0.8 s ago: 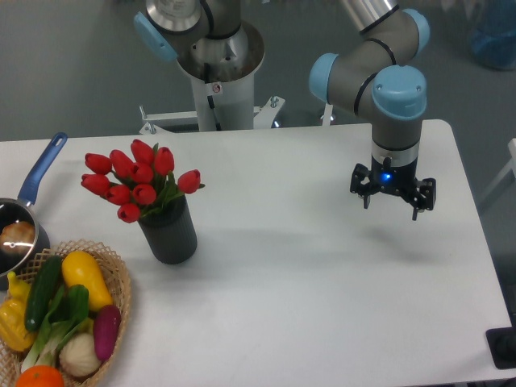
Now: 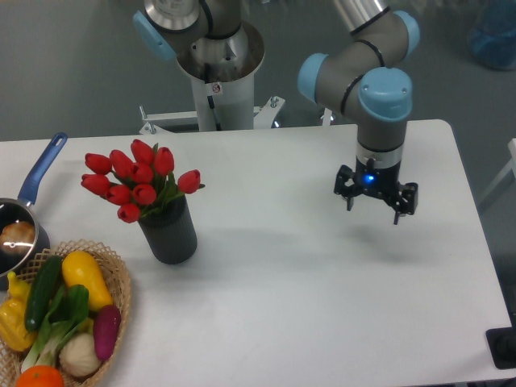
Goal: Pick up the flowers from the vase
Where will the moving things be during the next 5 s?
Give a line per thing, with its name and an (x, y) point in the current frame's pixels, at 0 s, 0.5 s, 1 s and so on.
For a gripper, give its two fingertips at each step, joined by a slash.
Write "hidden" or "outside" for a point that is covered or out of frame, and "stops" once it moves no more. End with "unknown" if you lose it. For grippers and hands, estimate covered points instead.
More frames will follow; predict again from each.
bouquet of red tulips: (143, 183) (143, 183) (143, 183) (143, 183) (143, 183) (143, 183) (142, 183) (142, 185) (140, 190) (140, 179) (139, 162)
gripper: (398, 219)/(356, 207) (359, 217)/(317, 202) (319, 218)/(279, 200) (268, 206)/(233, 186) (229, 198)/(197, 177) (199, 202)/(165, 176) (187, 203)/(152, 173) (180, 210)/(148, 177) (160, 199)/(158, 196) (157, 189)/(157, 189) (157, 173)/(157, 173)

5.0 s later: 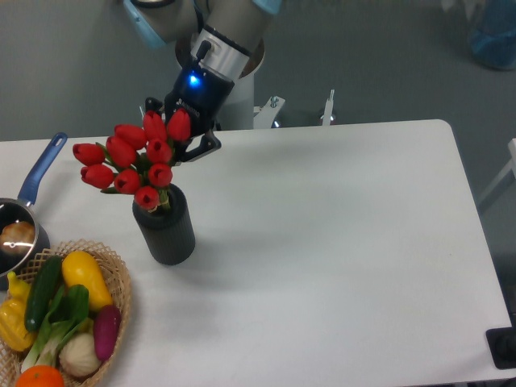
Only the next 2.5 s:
bouquet of red tulips: (139, 162) (136, 138) (159, 117) (181, 103) (263, 126) (362, 157)
gripper: (157, 173)/(157, 173) (154, 155)/(154, 155) (171, 139)/(171, 139) (192, 124)/(192, 124) (269, 137)/(269, 137) (354, 158)/(354, 158)

